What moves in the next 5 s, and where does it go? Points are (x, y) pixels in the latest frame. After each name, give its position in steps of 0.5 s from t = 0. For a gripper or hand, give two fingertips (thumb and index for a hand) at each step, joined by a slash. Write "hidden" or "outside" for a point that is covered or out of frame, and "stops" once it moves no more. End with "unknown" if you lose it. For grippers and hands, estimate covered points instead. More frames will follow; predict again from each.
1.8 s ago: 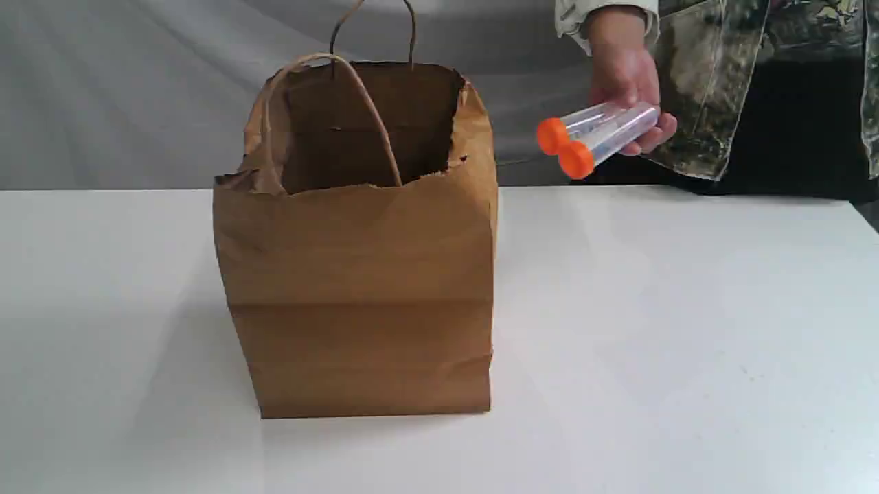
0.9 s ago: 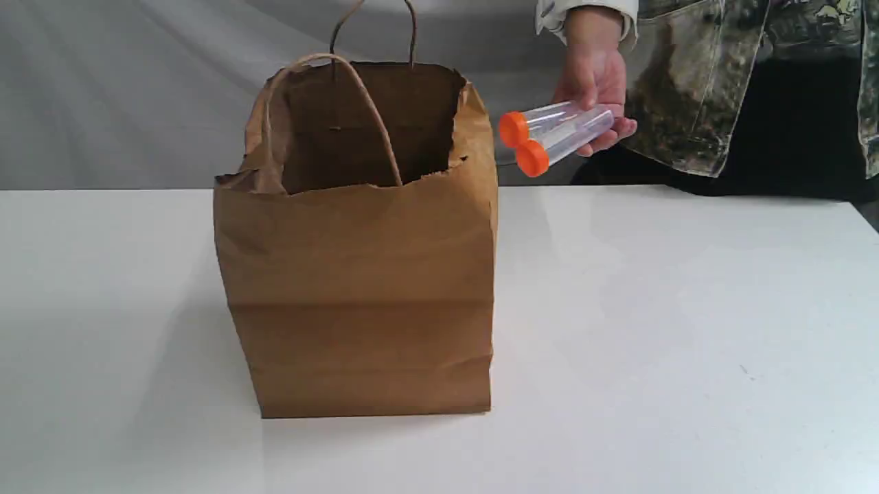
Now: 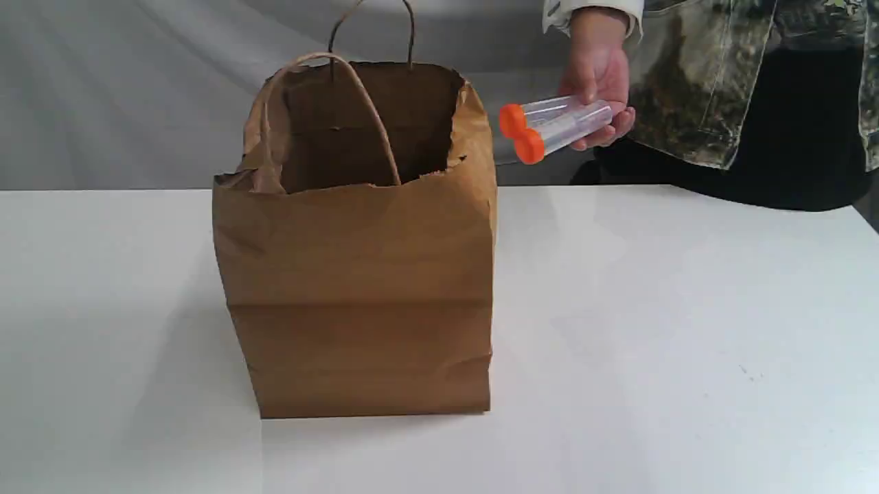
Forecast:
brown paper bag: (361, 242) (361, 242) (361, 242) (361, 242) (361, 242) (361, 242) (361, 242) (362, 239) (354, 219) (353, 227) (354, 236)
clear tube with orange cap: (566, 133) (584, 133) (578, 125) (578, 142) (577, 156) (574, 152) (579, 153) (581, 147) (593, 149) (601, 154) (605, 159)
clear tube with orange cap: (547, 114) (563, 115) (558, 107) (559, 124) (560, 137) (557, 135) (563, 136) (562, 130) (576, 134) (584, 141) (589, 145)
right gripper: outside outside outside outside (452, 47)/(452, 32) (428, 91)/(424, 76) (427, 95)/(424, 81) (434, 137)/(428, 122) (447, 141)/(439, 127) (454, 158)/(445, 144) (457, 173)/(448, 159)
hand on the left: (586, 100)/(615, 129) (603, 104)/(632, 132) (600, 95)/(628, 128) (600, 112)/(626, 141) (599, 125)/(624, 152) (594, 122)/(620, 150) (600, 121)/(625, 151) (602, 115)/(627, 144) (611, 117)/(634, 147) (620, 122)/(639, 151) (625, 126)/(642, 155)

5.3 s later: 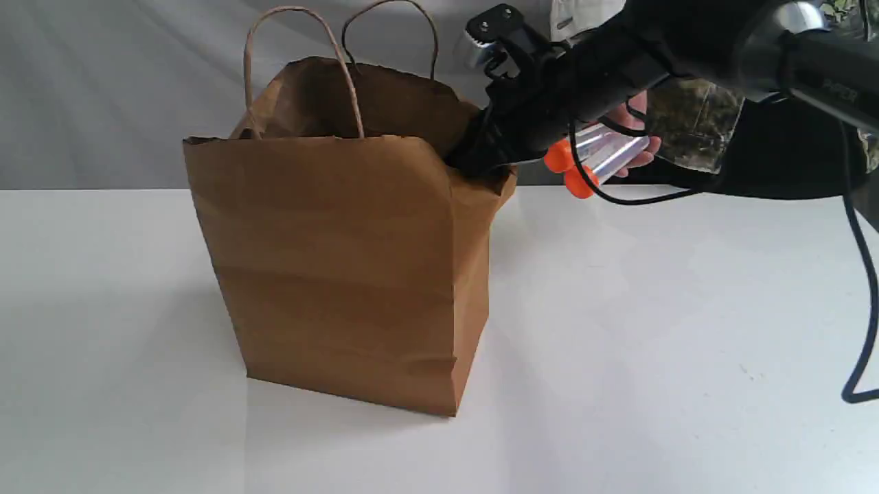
brown paper bag: (354, 236) (355, 237) (356, 239) (358, 240) (362, 242) (369, 244) (378, 246) (390, 245) (400, 234) (411, 224) (427, 220)
clear tube with orange cap: (607, 162) (608, 162) (610, 162) (609, 161) (607, 161) hidden hidden (423, 34) hidden hidden hidden
clear tube with orange cap: (591, 147) (592, 147) (594, 147) (594, 147) (592, 147) hidden hidden (409, 30) hidden hidden hidden
left gripper: outside outside (209, 52)/(184, 25) (275, 79)/(247, 51) (340, 91)/(314, 71) outside outside outside (422, 19)/(400, 11) (395, 36)/(374, 21) (389, 25)/(368, 13)
right gripper: (457, 173)/(448, 159) (459, 175)/(449, 160) (460, 177)/(450, 162) (463, 177)/(453, 161) (467, 176)/(458, 159) (511, 189)/(501, 174) (556, 204)/(546, 190) (558, 194)/(548, 180) (532, 158)/(520, 143) (500, 121)/(487, 104) (498, 93)/(487, 78)
hand on the left: (626, 128)/(644, 158) (628, 128)/(645, 158) (629, 129)/(647, 159) (628, 129)/(646, 159) (625, 129)/(644, 158) (586, 68)/(608, 81) (511, 10)/(541, 11) (423, 53)/(465, 65) (497, 127)/(518, 140) (573, 152)/(582, 164) (625, 128)/(626, 136)

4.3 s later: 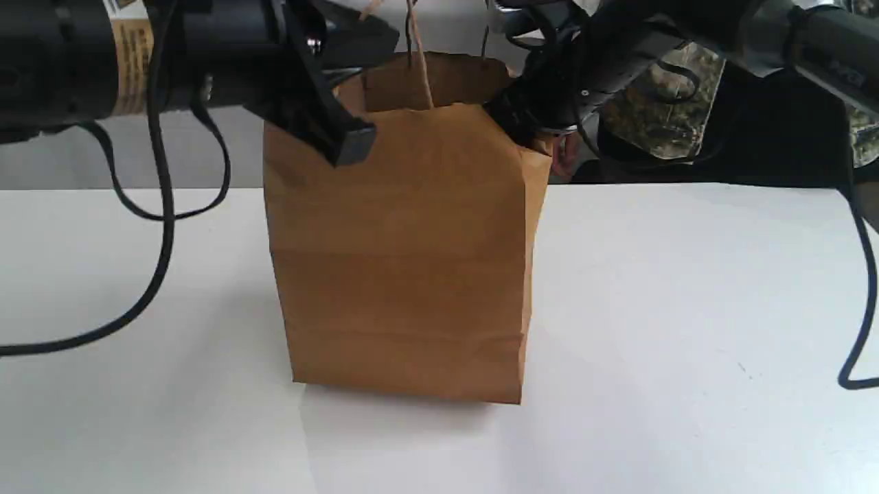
brown paper bag: (405, 226) (421, 222) (437, 217) (449, 213) stops
left gripper: (397, 41)/(376, 25) (392, 29)/(370, 16) (386, 18)/(365, 8) (382, 8)/(360, 1) outside outside outside outside outside outside outside
right gripper: (501, 132)/(488, 114) (499, 104)/(487, 88) (496, 77)/(487, 62) (494, 55)/(486, 41) outside outside outside outside outside outside outside
hand on the left: (552, 162)/(564, 176) (604, 137)/(609, 147) (656, 113)/(653, 119) (695, 94)/(686, 97) (682, 100)/(673, 104) (670, 105)/(660, 110) (645, 107)/(636, 112) (611, 106)/(605, 111) outside outside outside
hand on the right: outside outside outside outside outside outside outside (857, 107)/(867, 125) outside outside (838, 117)/(846, 137)

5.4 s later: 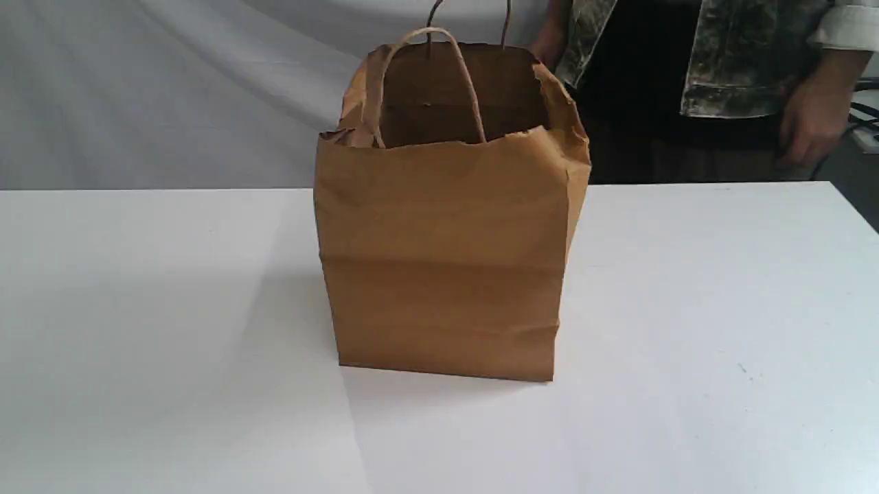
hand on the left: (543, 75)/(532, 82) (574, 78)/(563, 85) (605, 81)/(594, 88) (644, 90)/(634, 97) (688, 104)/(679, 112) (706, 105)/(698, 115) (714, 102)/(705, 113) (718, 99)/(708, 111) (722, 99)/(712, 110) stops

